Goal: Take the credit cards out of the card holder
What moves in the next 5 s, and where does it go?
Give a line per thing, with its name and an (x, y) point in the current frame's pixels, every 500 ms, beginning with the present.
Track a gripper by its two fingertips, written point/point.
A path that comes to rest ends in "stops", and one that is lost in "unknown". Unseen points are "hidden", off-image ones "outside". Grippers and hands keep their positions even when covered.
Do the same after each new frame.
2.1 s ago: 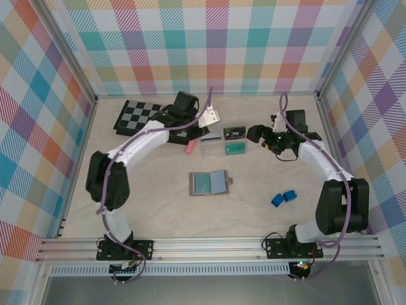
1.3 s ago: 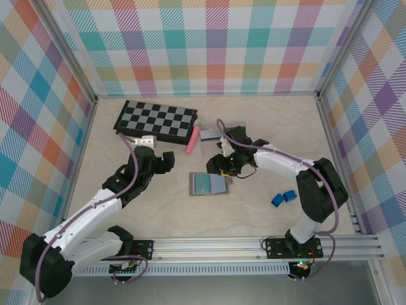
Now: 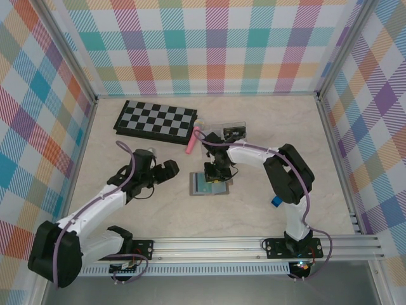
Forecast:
teal credit card: (204, 183) (204, 183) (204, 183) (204, 183) (204, 183) (204, 183) (205, 183) (207, 182) (209, 182) (213, 181) (215, 182)
robot's left gripper: (160, 175)/(175, 168) (183, 176)/(189, 173) (196, 180)/(200, 178) (197, 180)/(199, 180) (196, 183)/(199, 181) (197, 185)/(201, 183) (200, 184)/(200, 183) (201, 183)/(204, 181) (206, 180)/(212, 176) (213, 177)/(220, 173) (208, 176)/(214, 172)
robot's right gripper: (209, 182)/(213, 182) (210, 182)/(212, 182) (210, 182)/(212, 182) (209, 182)/(211, 182) (209, 182)/(211, 182) (209, 182)/(211, 182) (209, 182)/(212, 182) (208, 171)/(216, 172) (219, 165)/(231, 168) (225, 162)/(238, 165) (225, 165)/(233, 167)

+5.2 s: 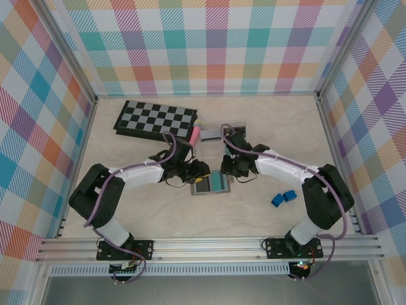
robot's left gripper: (204, 177)/(209, 173) (206, 181)/(209, 179) (209, 179)/(212, 178) (209, 181)/(212, 180) (210, 181)/(212, 180) (210, 181)/(212, 180) (207, 181)/(210, 180) (209, 182)/(211, 181) stops
robot's right gripper: (224, 170)/(228, 171) (221, 176)/(224, 176) stops

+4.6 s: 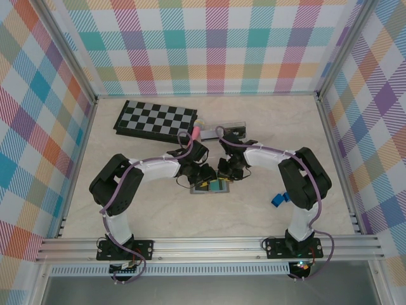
teal credit card: (215, 181) (215, 181) (215, 181) (215, 181) (213, 181) (208, 180) (209, 162) (211, 144) (234, 136) (237, 143) (237, 145)
robot's left gripper: (209, 183)/(214, 180) (211, 183)/(214, 182) (211, 183)/(213, 182) (211, 182)/(211, 182) (209, 181)/(209, 181) (205, 180)/(205, 180) (198, 167)/(198, 167) (207, 146)/(207, 146) (230, 137)/(230, 137) (236, 143)/(236, 143) (233, 143)/(233, 143)
robot's right gripper: (221, 178)/(223, 179) (221, 178)/(223, 179) (221, 178)/(223, 179) (221, 178)/(223, 179) (220, 178)/(222, 179) (220, 177)/(222, 178) (214, 158)/(222, 162) (235, 143)/(249, 151) (260, 146)/(277, 158) (264, 148)/(280, 161) (264, 149)/(279, 162)

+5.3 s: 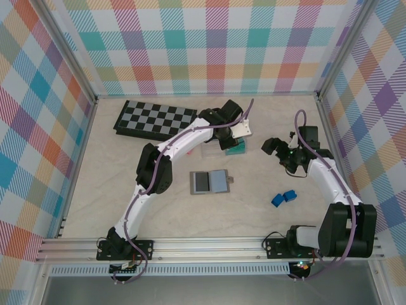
robot's left gripper: (232, 143)/(232, 143) (233, 142)/(234, 143) (233, 138)/(235, 143) (219, 127)/(230, 136) (179, 154)/(201, 156) (170, 173)/(191, 167) (186, 174)/(197, 170) (192, 179)/(198, 176) (194, 178)/(197, 176) (194, 179)/(196, 178) (194, 180)/(195, 179)
robot's right gripper: (264, 149)/(280, 161) (264, 150)/(280, 163) (265, 150)/(280, 163) (260, 152)/(275, 164) (231, 163)/(245, 170) (209, 177)/(216, 179) (208, 178)/(211, 179) stops

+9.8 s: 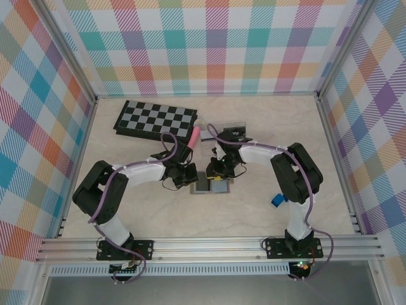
black credit card: (203, 182) (204, 182) (205, 181) (206, 181) (206, 181) (205, 182) (211, 181) (216, 169) (218, 157) (218, 148) (218, 147)
robot's left gripper: (195, 180)/(195, 180) (195, 180)/(195, 180) (194, 181)/(195, 180) (194, 177)/(195, 176) (195, 180)/(196, 180) (195, 181)/(195, 181) (194, 181)/(195, 180) (191, 174)/(200, 170) (202, 159)/(213, 150) (215, 149)/(218, 145) (217, 145)/(217, 145)
robot's right gripper: (208, 177)/(212, 178) (209, 178)/(209, 178) (212, 177)/(213, 177) (211, 177)/(214, 177) (209, 177)/(213, 178) (208, 179)/(210, 180) (217, 178)/(217, 179) (225, 170)/(225, 170) (222, 152)/(222, 152) (224, 145)/(225, 145) (225, 144)/(227, 148)

